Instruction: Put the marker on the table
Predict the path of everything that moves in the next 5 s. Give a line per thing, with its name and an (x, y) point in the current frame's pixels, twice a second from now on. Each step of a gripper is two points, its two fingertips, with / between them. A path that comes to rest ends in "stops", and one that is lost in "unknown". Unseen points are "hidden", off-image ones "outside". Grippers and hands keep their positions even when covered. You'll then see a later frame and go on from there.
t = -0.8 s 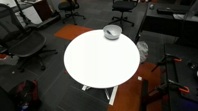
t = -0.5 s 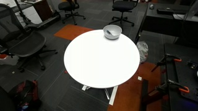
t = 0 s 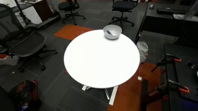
gripper: outside (150, 0)/(148, 2) (138, 6)/(131, 8) (129, 12)/(122, 15) (123, 18)/(115, 21) (118, 23)/(111, 27) (116, 27)/(109, 30) (115, 30)/(108, 33) (113, 33)/(109, 35) (111, 34)/(110, 34) (111, 31)/(109, 32)

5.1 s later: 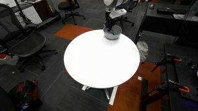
marker with green cap: (110, 30) (113, 26) (118, 29) (120, 34) (123, 39) (123, 42) (122, 44) stops
gripper: (111, 30)/(109, 31) (113, 25)/(111, 26) (118, 28)/(117, 30) (123, 38)/(122, 39) (125, 41)/(123, 42) (122, 41)/(121, 42) (121, 42)/(119, 43) (122, 40)/(117, 44) (125, 33)/(119, 40) (132, 26)/(125, 33) (136, 25)/(129, 33)

